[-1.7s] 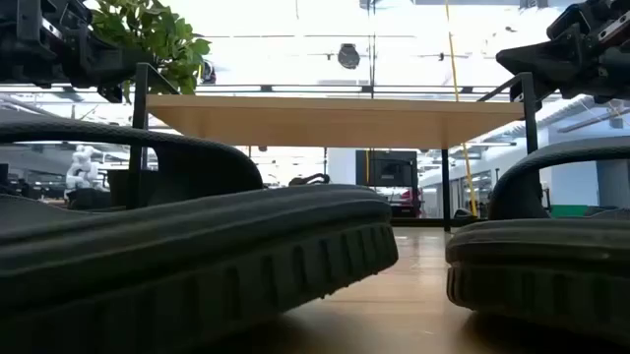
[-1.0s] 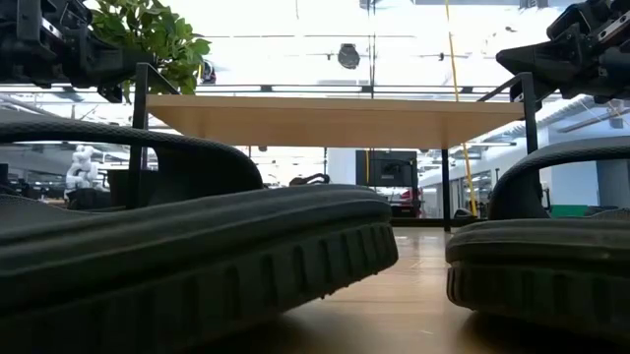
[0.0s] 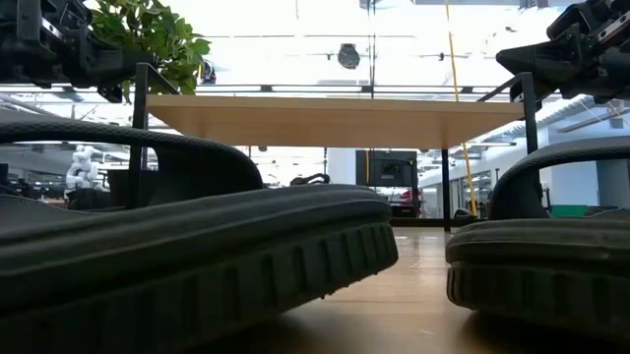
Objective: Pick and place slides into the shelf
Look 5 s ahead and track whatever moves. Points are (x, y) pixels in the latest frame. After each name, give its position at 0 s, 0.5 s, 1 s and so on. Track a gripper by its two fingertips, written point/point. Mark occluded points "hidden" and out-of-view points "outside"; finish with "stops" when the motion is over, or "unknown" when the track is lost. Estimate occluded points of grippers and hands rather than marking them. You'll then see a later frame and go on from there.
left gripper: (154, 59)/(150, 59) (154, 59)/(150, 59) (154, 59)/(150, 59) (154, 59)/(150, 59) (154, 59)/(150, 59) (154, 59)/(150, 59) (154, 42)/(151, 42) (158, 49)/(154, 49) (163, 56)/(159, 56) (155, 21)/(151, 21) (152, 12)/(148, 12)
right gripper: (496, 57)/(500, 56) (496, 57)/(500, 56) (496, 57)/(500, 56) (496, 57)/(500, 56) (496, 56)/(500, 55) (496, 54)/(500, 53) (497, 46)/(502, 45) (500, 28)/(505, 25) (503, 16)/(508, 13) (517, 2)/(523, 1) outside

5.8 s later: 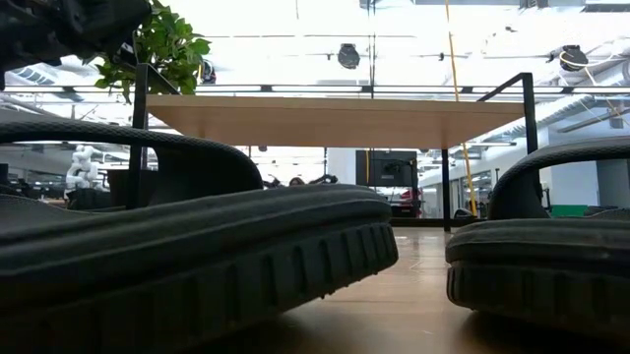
left gripper: (152, 8)/(148, 8) (152, 8)/(148, 8) (153, 15)/(149, 15) (153, 18)/(149, 18) (155, 20)/(151, 20) (155, 20)/(151, 20) (155, 20)/(151, 20) (155, 22)/(151, 22) (159, 33)/(155, 33) (160, 39)/(156, 39) (160, 40)/(156, 40)
right gripper: outside outside outside outside outside (622, 135)/(604, 26) (596, 130)/(600, 15) outside outside outside outside

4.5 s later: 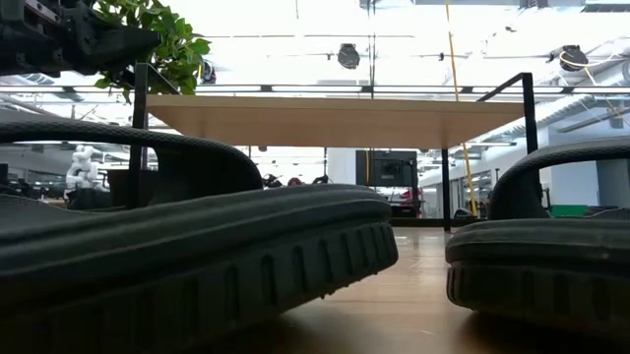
black slide sandal: (610, 214) (610, 214) (610, 214) (610, 214) (610, 214) (611, 212) (613, 203) (616, 193) (614, 155) (610, 111) (612, 120)
left gripper: (160, 39)/(156, 39) (160, 40)/(156, 40) (160, 43)/(156, 43) (159, 47)/(156, 47) (159, 51)/(156, 51) stops

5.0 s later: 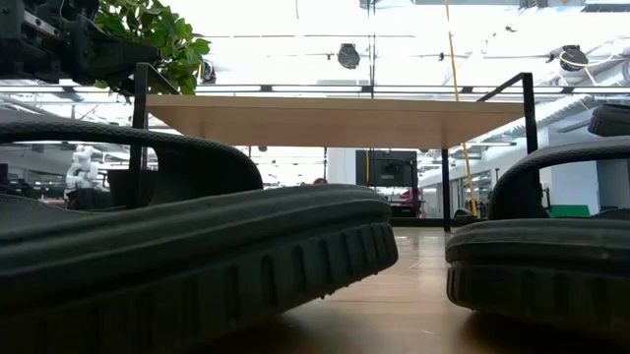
black slide sandal: (612, 120) (602, 93) (594, 35) (583, 3) (521, 15) (459, 27) (430, 64) (420, 73) (421, 77) stops
right gripper: outside outside outside outside outside outside (425, 48)/(433, 38) (415, 60)/(423, 51) (410, 70)/(418, 62) (406, 79)/(413, 73) (402, 70)/(413, 66)

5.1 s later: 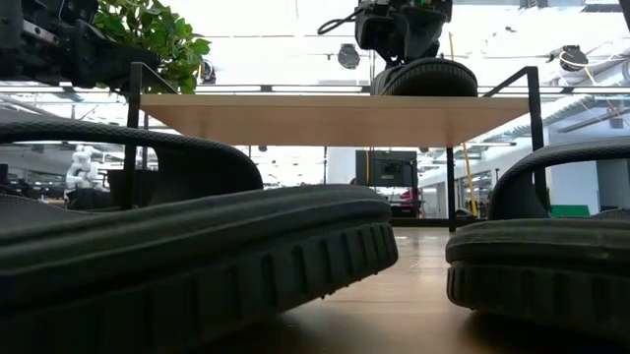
left gripper: (159, 61)/(156, 61) (159, 61)/(156, 61) (159, 62)/(156, 62) (159, 62)/(156, 62) (159, 63)/(156, 63) (159, 64)/(156, 64) outside outside outside outside (36, 64)/(25, 57)
right gripper: (402, 69)/(413, 65) outside outside outside outside outside outside (587, 43)/(622, 22) (575, 42)/(606, 21) (565, 38)/(592, 15) (562, 23)/(591, 2)

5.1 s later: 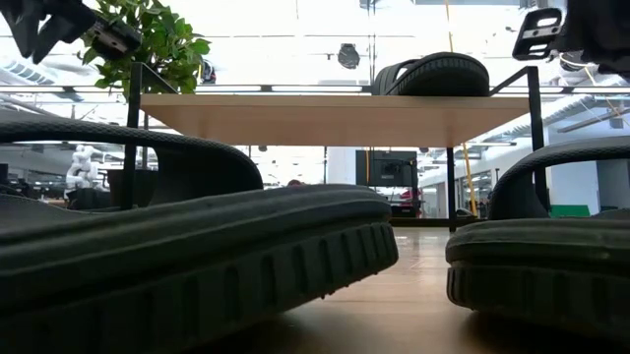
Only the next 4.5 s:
black slide sandal: hidden hidden hidden hidden hidden hidden (45, 177) (43, 69) (74, 9) (125, 1)
left gripper: (36, 64)/(25, 57) (26, 105)/(0, 79) (30, 119)/(0, 96) (22, 138)/(0, 118) (4, 166)/(0, 154) (0, 186)/(0, 181) (0, 173)/(0, 171) outside outside outside
right gripper: (561, 20)/(591, 0) (555, 13)/(581, 0) (555, 12)/(581, 0) (555, 12)/(581, 0) (555, 10)/(581, 0) (556, 8)/(581, 0) (557, 6)/(583, 0) stops

